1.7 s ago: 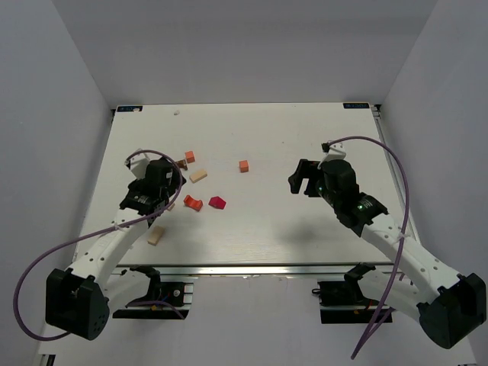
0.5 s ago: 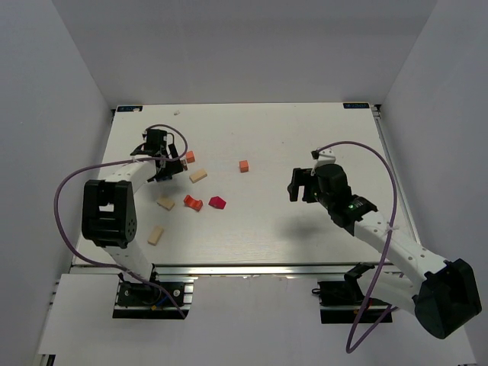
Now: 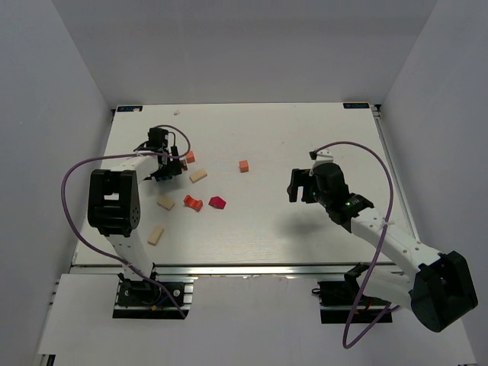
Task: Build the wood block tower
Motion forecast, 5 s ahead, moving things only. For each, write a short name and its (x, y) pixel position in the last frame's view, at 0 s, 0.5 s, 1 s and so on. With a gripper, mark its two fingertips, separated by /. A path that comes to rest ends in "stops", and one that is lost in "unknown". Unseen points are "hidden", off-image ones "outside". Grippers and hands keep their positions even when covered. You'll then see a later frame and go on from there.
blue block: (164, 177) (164, 177) (165, 176) (197, 181) (229, 185) (251, 191) (252, 196) stops
robot's left gripper: (151, 178)/(173, 174) (153, 175)/(172, 173) (155, 174)/(171, 172) (175, 161)/(192, 160) (235, 172)/(252, 174) (244, 192)/(260, 194) (240, 192)/(262, 196) (202, 164)/(225, 161) (159, 171)/(177, 166) (167, 172)/(179, 169) (170, 168)/(178, 167)
robot's right gripper: (288, 189)/(311, 187) (289, 189)/(311, 187) (290, 188)/(312, 186) (291, 185)/(314, 184) (300, 186)/(323, 187) (301, 190)/(325, 192) (302, 192)/(325, 194) (303, 192)/(326, 193) stops

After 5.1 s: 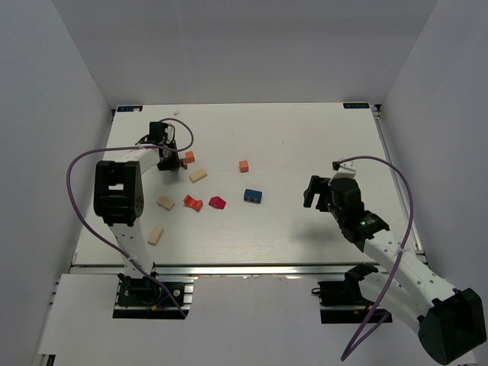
brown arch block: (178, 164) (179, 162) (228, 170) (261, 175) hidden (280, 189) (281, 183) (285, 189) (283, 200) (279, 205) (275, 204)
robot's left gripper: (171, 168)/(177, 167) (173, 168)/(176, 168) (218, 150)/(221, 152) (266, 183)/(268, 187) (272, 181)/(273, 185) (271, 180)/(273, 184) (262, 172)/(274, 197) (222, 161)/(243, 173) (224, 176)/(242, 181) (231, 181)/(248, 187) (235, 183)/(251, 189)
robot's right gripper: (306, 192)/(329, 194) (304, 193)/(327, 194) (286, 188)/(306, 184) (272, 179)/(288, 171) (270, 188)/(282, 182) (273, 186)/(280, 183) (275, 184)/(281, 181) (286, 197)/(292, 191) (281, 203)/(286, 196) (277, 210)/(280, 202) (275, 209)/(277, 201)

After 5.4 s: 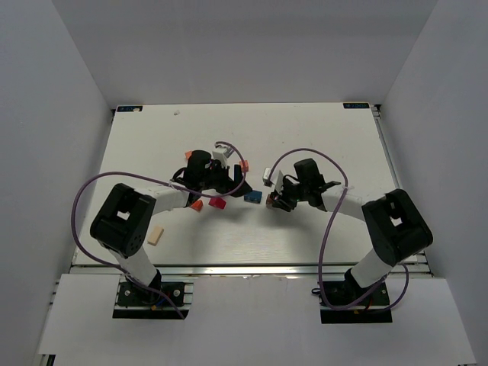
robot's left gripper: (237, 184)/(252, 189) (239, 186)/(253, 192) (240, 188)/(254, 193) (241, 189)/(255, 195) (246, 190)/(259, 197) (248, 191)/(261, 198) (248, 191)/(262, 198) (246, 187)/(261, 194) (212, 163)/(234, 160) (163, 205)/(180, 189) (163, 208)/(174, 197)
robot's right gripper: (273, 205)/(275, 197) (271, 203)/(272, 195) (269, 203)/(271, 195) (269, 204)/(271, 195) (269, 204)/(271, 196) (269, 203)/(270, 195) (269, 204)/(270, 195) (268, 206)/(270, 191) (265, 200)/(268, 179) (265, 177)/(280, 159) (273, 172)/(291, 157)

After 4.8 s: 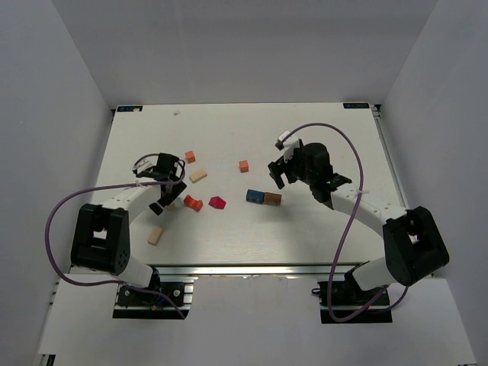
plain wood block: (165, 203) (167, 201) (205, 178) (231, 168) (229, 180) stops
plain wood block: (198, 175) (198, 175) (198, 175) (198, 175) (198, 175) (198, 175) (198, 175) (198, 175) hidden (204, 178) (209, 181)
robot's left gripper: (161, 208)/(177, 192) (164, 202)/(170, 196) (193, 159)/(201, 158) (227, 167)/(230, 173) (228, 181)/(229, 187) (227, 177)/(229, 187) (220, 154)/(226, 175) (200, 164)/(208, 181) (197, 172)/(200, 178) (200, 177)/(203, 183) (210, 180)/(211, 187)
robot's right gripper: (270, 173)/(287, 158) (276, 172)/(294, 157) (276, 175)/(293, 158) (282, 171)/(301, 154) (285, 171)/(304, 154) (285, 172)/(304, 156) (285, 173)/(303, 157) (288, 176)/(306, 160) stops

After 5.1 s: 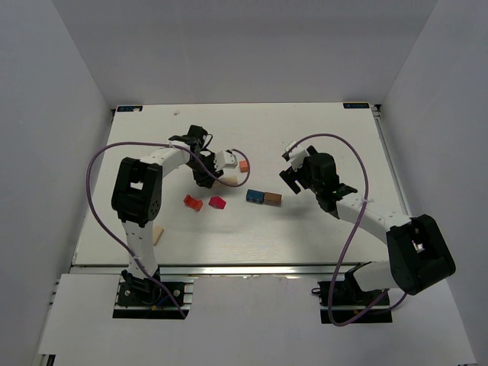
robot's left gripper: (210, 180)/(211, 187) (211, 181)/(212, 188) (211, 182)/(213, 189) (212, 182)/(213, 189) (213, 182)/(214, 188) (213, 181)/(214, 189) (212, 179)/(214, 192) (213, 172)/(217, 190) (193, 145)/(213, 158) (148, 230)/(165, 208) (150, 252)/(162, 230)
robot's right gripper: (291, 177)/(309, 161) (291, 177)/(309, 160) (291, 177)/(309, 161) (290, 177)/(308, 161) (290, 178)/(308, 161) (290, 178)/(308, 162) (290, 179)/(306, 162) (288, 179)/(305, 162) (285, 174)/(302, 156) (281, 170)/(299, 152) (282, 169)/(300, 151)

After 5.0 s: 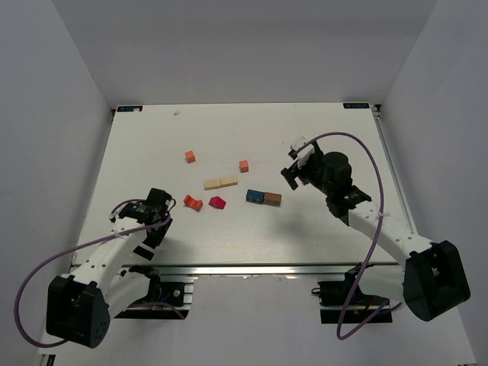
plain wood block: hidden (156, 236) (156, 237) hidden (194, 171) (193, 189) stops
robot's left gripper: (150, 253)/(163, 230) (146, 248)/(156, 225) (148, 242)/(156, 227) (154, 185)/(166, 173) (186, 154)/(201, 153) (188, 185)/(203, 183) (183, 188)/(198, 186) (180, 190)/(199, 187) (176, 194)/(186, 191) (178, 196)/(186, 192) (183, 193)/(190, 190)

